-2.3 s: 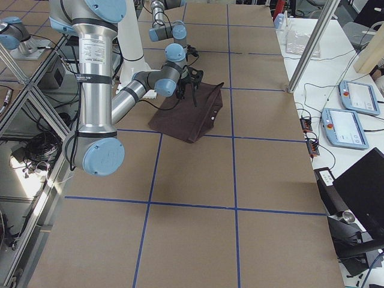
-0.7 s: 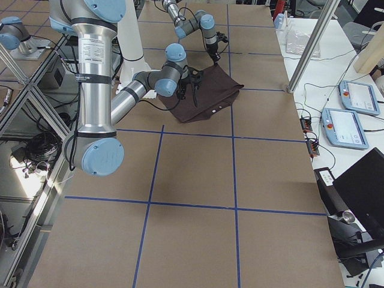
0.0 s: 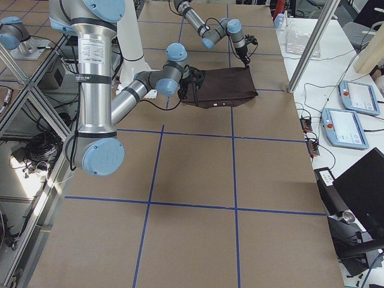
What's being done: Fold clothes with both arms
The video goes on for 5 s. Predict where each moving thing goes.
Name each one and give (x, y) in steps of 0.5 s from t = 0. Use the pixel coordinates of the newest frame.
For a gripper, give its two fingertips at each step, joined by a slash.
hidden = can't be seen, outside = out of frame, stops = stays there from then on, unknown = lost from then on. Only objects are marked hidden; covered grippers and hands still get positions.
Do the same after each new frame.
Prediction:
robot's left gripper: (247, 67)/(247, 68) (254, 69)/(255, 69) (254, 60)/(258, 65) (241, 50)/(245, 56) (224, 50)/(226, 56) (222, 50)/(224, 56) stops
robot's right gripper: (191, 84)/(186, 98) (193, 85)/(188, 99) (198, 85)/(193, 98) (203, 81)/(200, 92) (198, 86)/(196, 95) (193, 91)/(192, 99) (191, 93)/(191, 101) (191, 94)/(190, 102) (190, 96)/(190, 103) (189, 102)/(188, 109) (190, 102)/(190, 110)

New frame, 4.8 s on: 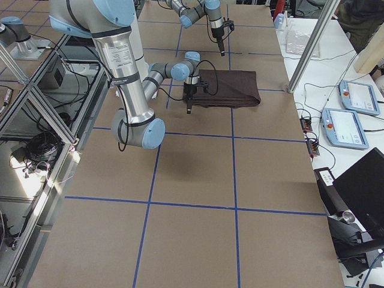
robot's left gripper: (221, 50)/(223, 56) (221, 50)/(223, 56) (221, 50)/(223, 56) (221, 50)/(223, 56) (221, 50)/(223, 56) (221, 50)/(223, 56) (221, 50)/(223, 56) (219, 50)/(221, 56) (206, 58)/(210, 63) (193, 67)/(198, 71) (190, 67)/(195, 73)
robot's right gripper: (189, 105)/(189, 113) (192, 94)/(193, 102) (192, 92)/(194, 100) (190, 94)/(192, 102) (189, 96)/(191, 103) (189, 99)/(190, 106) (187, 106)/(188, 114) (196, 92)/(197, 101) (200, 79)/(200, 90) stops

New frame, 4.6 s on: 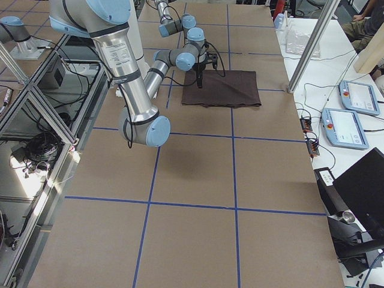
robot's left gripper: (192, 67)/(197, 72) (190, 67)/(195, 73) (189, 68)/(194, 73) (190, 70)/(192, 73) (190, 70)/(192, 73) (188, 69)/(191, 72) (187, 70)/(189, 72) stops

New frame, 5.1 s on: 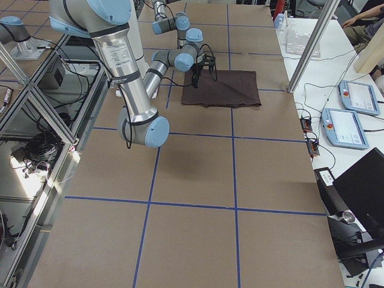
dark brown shirt: (221, 88) (221, 88) (221, 88) (221, 88) (220, 88) (220, 88) (220, 88) (220, 88) (219, 87) (208, 83) (212, 82)
robot's left gripper: (188, 69)/(188, 69) (188, 69)/(188, 69) (188, 68)/(188, 68) (187, 68)/(187, 68) (187, 67)/(187, 67) (187, 67)/(187, 67) (188, 67)/(188, 67) (188, 67)/(188, 67) (186, 64)/(186, 65) (174, 55)/(174, 55) (183, 51)/(183, 51)
robot's right gripper: (198, 76)/(196, 88) (191, 80)/(184, 90) (190, 89)/(183, 97) (187, 94)/(180, 102) (186, 95)/(179, 103) (186, 97)/(180, 103) (184, 99)/(182, 102) (186, 98)/(185, 98) (185, 89)/(185, 90) (179, 83)/(179, 83) (191, 79)/(190, 79)

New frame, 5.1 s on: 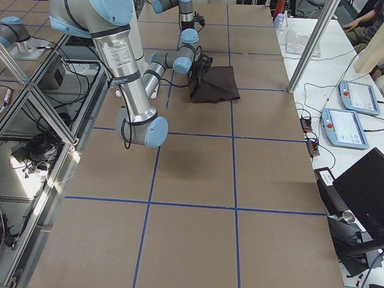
dark brown shirt: (213, 82) (216, 81) (219, 81) (221, 82) (224, 83) stops
robot's left gripper: (189, 50)/(190, 51) (209, 53)/(209, 53) (217, 55)/(217, 55) (238, 57)/(240, 58) (249, 44)/(253, 50) (247, 29)/(247, 35) (243, 8)/(239, 15) outside/(227, 5) outside outside outside
robot's right gripper: (196, 78)/(196, 79) (215, 79)/(215, 79) (227, 79)/(227, 79) (247, 85)/(244, 89) (262, 90)/(257, 100) (261, 112)/(261, 125) (242, 151)/(246, 168) (225, 172)/(230, 192) (224, 173)/(231, 193) (215, 177)/(219, 198) (202, 186)/(202, 208)

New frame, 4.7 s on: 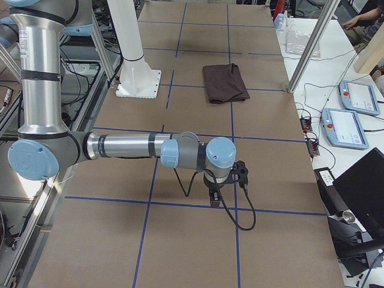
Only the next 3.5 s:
robot's right gripper: (210, 180)/(213, 202) (200, 187)/(200, 209) (201, 187)/(200, 209) (202, 186)/(201, 208) (203, 185)/(202, 208) (209, 186)/(209, 209) (219, 186)/(220, 208) (220, 185)/(220, 207)

